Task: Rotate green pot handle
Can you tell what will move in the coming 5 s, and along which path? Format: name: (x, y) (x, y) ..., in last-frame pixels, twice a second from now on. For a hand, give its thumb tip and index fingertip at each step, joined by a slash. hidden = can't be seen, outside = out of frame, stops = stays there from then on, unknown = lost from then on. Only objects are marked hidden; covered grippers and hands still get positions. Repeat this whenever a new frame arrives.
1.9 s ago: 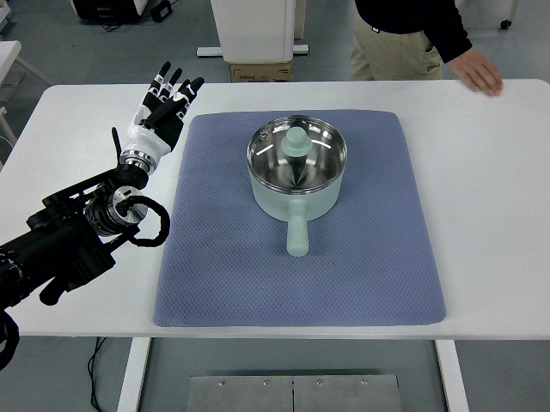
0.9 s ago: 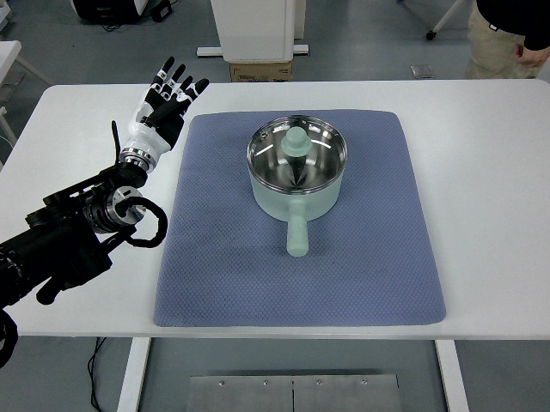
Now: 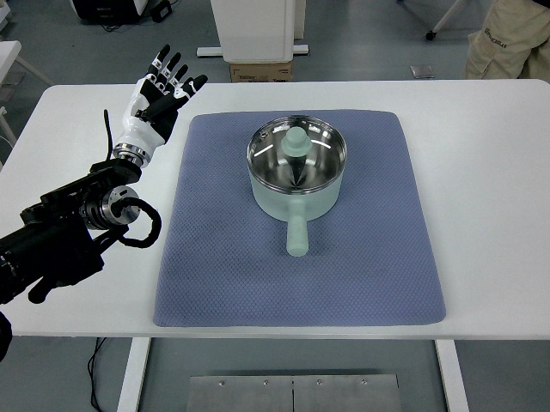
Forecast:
black and white robot hand: (205, 78)/(168, 46) (183, 50)/(139, 3) (212, 19)/(161, 0) (252, 0)/(207, 0) (319, 39)/(305, 0) (334, 93)/(370, 0) (317, 145)/(393, 41) (301, 200)/(396, 134) (286, 243)/(388, 212) (267, 263)/(365, 253) (246, 276)/(340, 281)

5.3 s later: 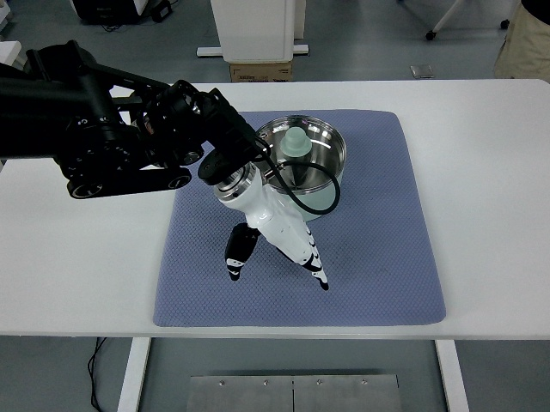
green pot with lid: (297, 174) (294, 174) (291, 173) (288, 172) (285, 170) (282, 167) stops
black and white robot hand: (235, 279)/(327, 288) (212, 270)/(300, 286) (186, 257)/(270, 278) (159, 243)/(241, 266) (139, 230)/(219, 252) (132, 213)/(212, 231) (125, 202)/(203, 215) (127, 200)/(203, 211) (164, 243)/(246, 258) (251, 233)/(341, 214) (306, 123)/(346, 37)

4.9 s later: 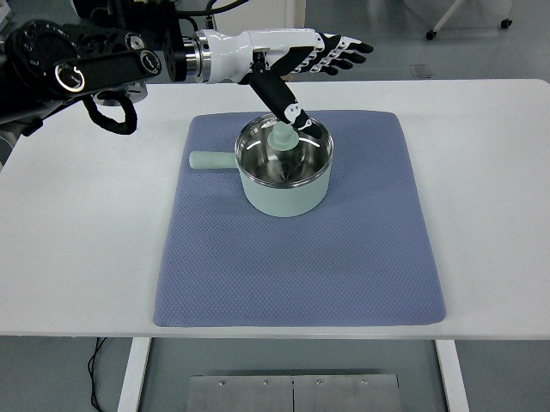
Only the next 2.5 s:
black and white robot hand: (320, 136)/(371, 49) (265, 84)/(271, 1) (206, 66)/(183, 1) (174, 67)/(139, 27) (171, 79)/(133, 51) (181, 81)/(143, 59)

